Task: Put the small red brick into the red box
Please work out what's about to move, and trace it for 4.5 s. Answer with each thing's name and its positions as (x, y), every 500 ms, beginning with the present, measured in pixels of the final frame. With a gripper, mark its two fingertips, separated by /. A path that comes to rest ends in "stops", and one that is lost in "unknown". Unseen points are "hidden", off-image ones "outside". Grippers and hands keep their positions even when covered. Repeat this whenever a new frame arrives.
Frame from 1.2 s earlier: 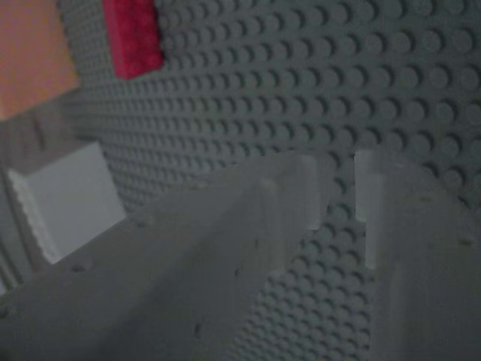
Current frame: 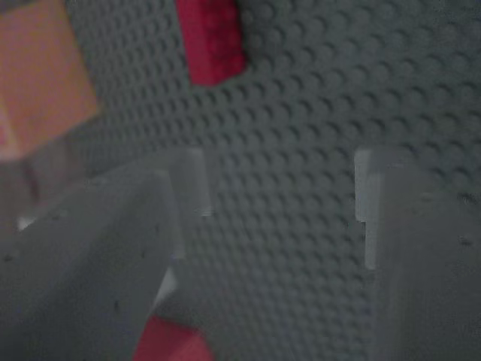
small red brick: (210, 32) (264, 96) (299, 145) (306, 172) (317, 171) (330, 152) (343, 133) hidden hidden hidden
gripper: (213, 174)/(358, 182) (213, 174)/(358, 182) (225, 176)/(358, 182) (256, 180)/(359, 182) (266, 180)/(359, 182) (261, 178)/(358, 181) (256, 175)/(357, 181) (292, 177)/(357, 181) (329, 181)/(358, 182) (329, 182)/(358, 182)

